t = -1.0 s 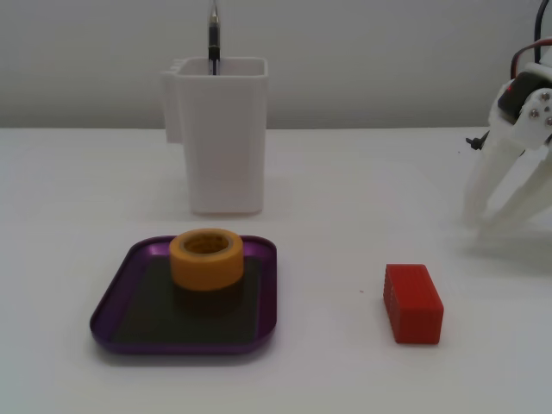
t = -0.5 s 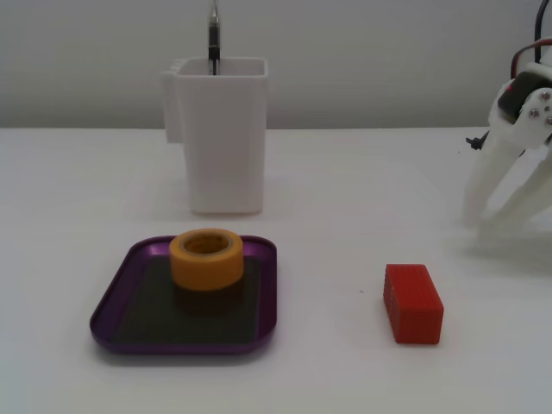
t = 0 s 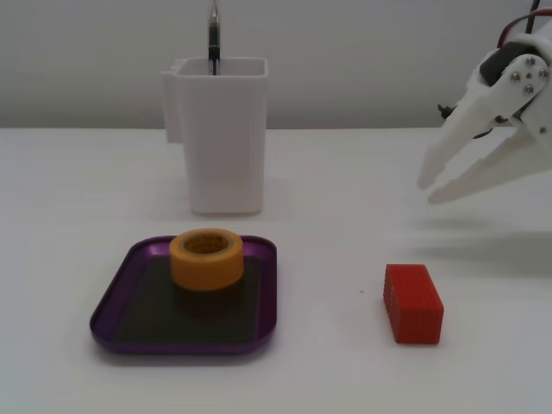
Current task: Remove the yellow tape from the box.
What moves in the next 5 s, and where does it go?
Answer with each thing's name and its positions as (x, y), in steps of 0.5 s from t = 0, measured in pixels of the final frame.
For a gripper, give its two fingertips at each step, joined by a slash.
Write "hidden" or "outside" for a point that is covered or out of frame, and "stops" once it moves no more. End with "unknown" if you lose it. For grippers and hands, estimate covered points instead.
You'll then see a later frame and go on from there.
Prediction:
yellow tape roll: (206, 259) (206, 259) (206, 259) (206, 259) (206, 258) (207, 257) (207, 257) (212, 257) (239, 236) (306, 109) (365, 44)
purple tray: (189, 295) (189, 295) (189, 295) (189, 295) (190, 294) (191, 292) (192, 291) (189, 290) (175, 288) stops
white robot gripper: (422, 187)/(430, 202) (417, 60)/(430, 88) (295, 145)/(339, 155) (229, 211)/(282, 211) (208, 242)/(259, 241) (204, 241)/(253, 241) (205, 244)/(254, 246) (216, 260)/(262, 263) (251, 238)/(280, 244) (321, 110)/(348, 122) (380, 45)/(407, 61)

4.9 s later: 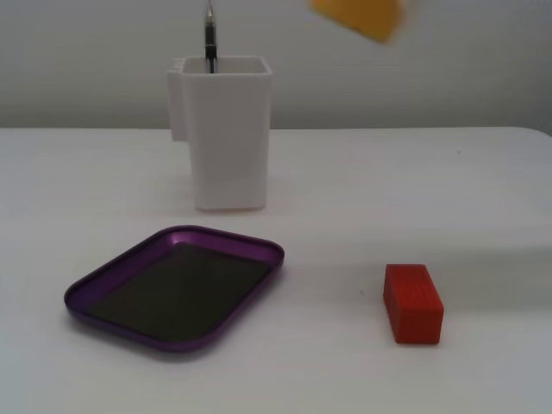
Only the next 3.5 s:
yellow tape roll: (359, 7) (390, 191) (411, 253) (404, 246) stops
white robot gripper: (376, 8)/(403, 24) (398, 195)/(424, 210) (424, 243)/(449, 245) (391, 135)/(423, 147) (420, 172)/(443, 183) (449, 208)/(463, 219) (460, 223)/(470, 232) (460, 223)/(470, 232)

